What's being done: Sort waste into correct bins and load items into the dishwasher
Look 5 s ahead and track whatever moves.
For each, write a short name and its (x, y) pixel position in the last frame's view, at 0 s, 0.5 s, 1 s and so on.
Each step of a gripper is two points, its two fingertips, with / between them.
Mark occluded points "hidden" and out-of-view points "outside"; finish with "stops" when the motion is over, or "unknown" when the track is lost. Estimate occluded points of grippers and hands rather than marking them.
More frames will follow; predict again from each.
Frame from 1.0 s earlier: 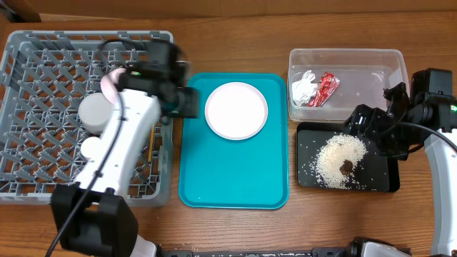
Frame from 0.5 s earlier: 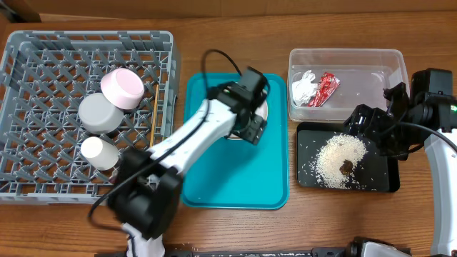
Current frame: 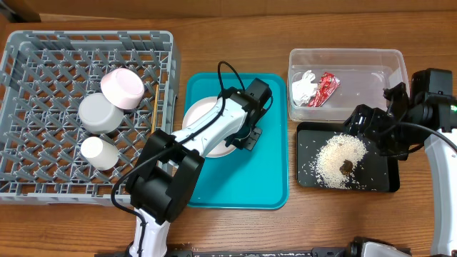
pale pink plate: (213, 127) (223, 97) (186, 78) (167, 78) (160, 90) stops
robot's left gripper: (240, 142)/(241, 142) (248, 97)/(248, 97) (196, 69)/(196, 69) (178, 79)/(179, 79) (144, 99)/(162, 93) (110, 127)/(139, 119) (118, 167)/(158, 161) (119, 169)/(160, 164) stops
robot's right gripper: (343, 129)/(375, 144) (343, 129)/(375, 144) (343, 129)/(375, 145) (343, 129)/(375, 145) (334, 119)/(364, 134) (302, 113)/(334, 114) (321, 118)/(358, 122) (342, 155)/(383, 157) (341, 157)/(382, 159) (342, 146)/(381, 145) (340, 140)/(378, 136)

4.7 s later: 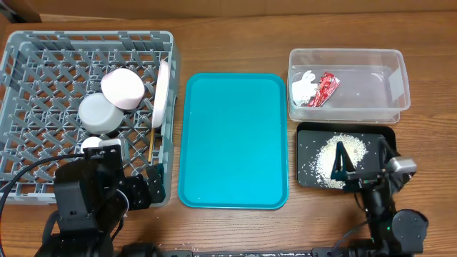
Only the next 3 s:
robot's left gripper: (121, 172)/(162, 166) (121, 172)/(162, 166) (121, 172)/(162, 166) (128, 159)/(168, 158) (133, 143)/(172, 147) (138, 149)/(175, 152) (138, 149)/(175, 152)
robot's right gripper: (340, 142)/(379, 138) (335, 144)/(371, 143) stops

